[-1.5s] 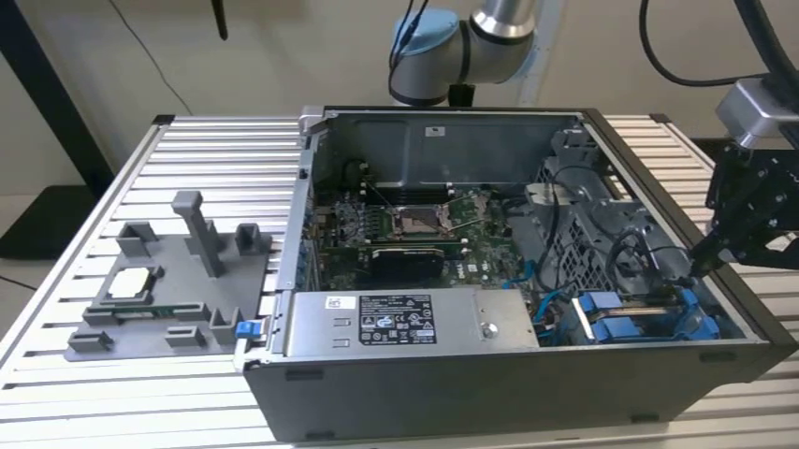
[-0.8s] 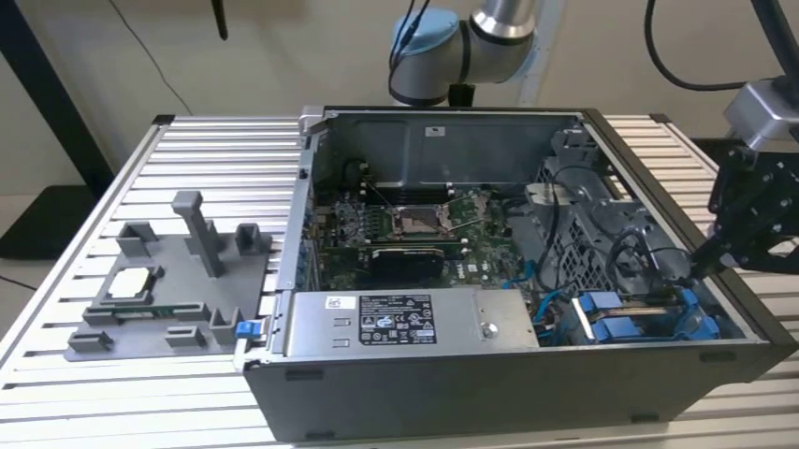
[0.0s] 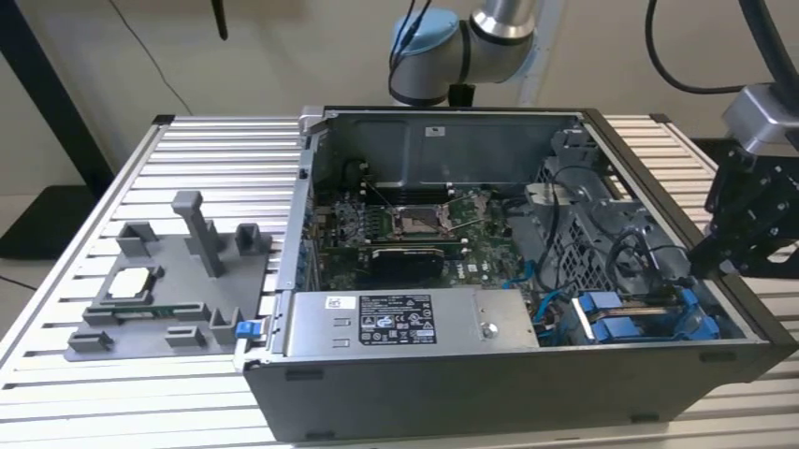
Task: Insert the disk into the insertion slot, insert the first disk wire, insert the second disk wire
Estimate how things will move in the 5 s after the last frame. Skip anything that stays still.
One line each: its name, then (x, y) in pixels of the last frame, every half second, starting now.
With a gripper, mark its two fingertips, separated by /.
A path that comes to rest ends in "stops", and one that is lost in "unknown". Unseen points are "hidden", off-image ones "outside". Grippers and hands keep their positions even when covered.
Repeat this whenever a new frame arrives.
black disk cable with connector: (668, 252) (668, 253) (668, 254) (668, 254) (668, 253) (667, 251) (665, 251) (665, 249) (664, 247) (662, 245) (655, 240)
gripper: (693, 223)/(733, 300) (695, 239)/(720, 289) (700, 267)/(700, 267) (696, 252)/(709, 280) (694, 223)/(733, 301) (690, 224)/(727, 301) (689, 222)/(723, 299) (693, 263)/(693, 263) (692, 262)/(692, 262) (689, 260)/(689, 260) (682, 253)/(682, 253)

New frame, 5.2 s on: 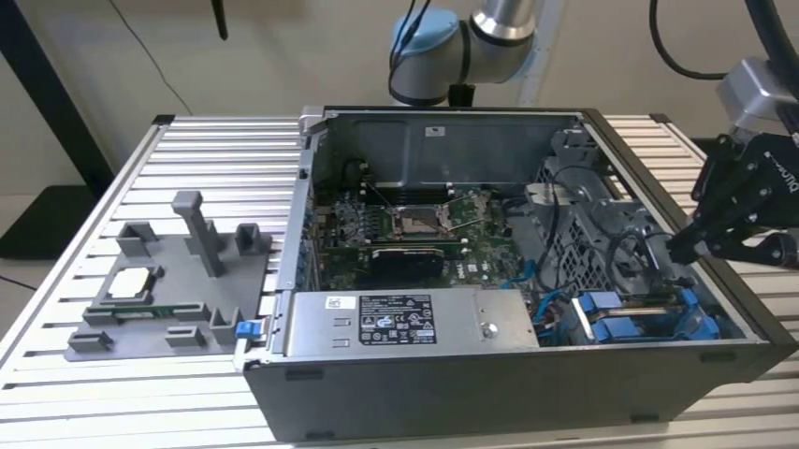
black disk cable with connector: (653, 238) (643, 235) (630, 234) (620, 236) (615, 240) (614, 243) (614, 246) (613, 251) (614, 252) (617, 252) (621, 253)
gripper: (678, 251)/(678, 251) (667, 247)/(667, 247) (648, 246)/(648, 246) (627, 248)/(627, 248) (625, 256)/(625, 256) (625, 258)/(625, 258) (628, 267)/(628, 267) (628, 274)/(628, 274) (629, 277)/(629, 277) (634, 278)/(634, 278) (641, 277)/(641, 277)

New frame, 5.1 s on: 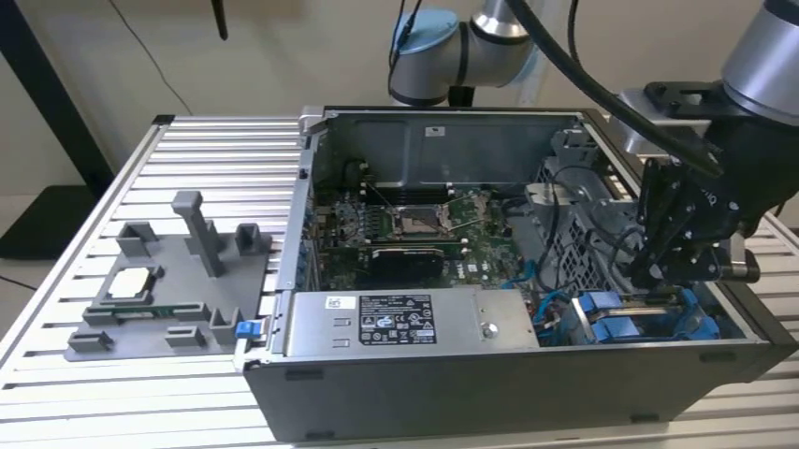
gripper: (642, 278)/(642, 278) (644, 279)/(644, 279) (641, 283)/(641, 283) (639, 284)/(639, 284) (637, 285)/(637, 285) (636, 286)/(636, 286) (636, 288)/(636, 288) (634, 291)/(634, 291) (632, 236)/(669, 310) (642, 221)/(682, 295) (653, 203)/(696, 278)

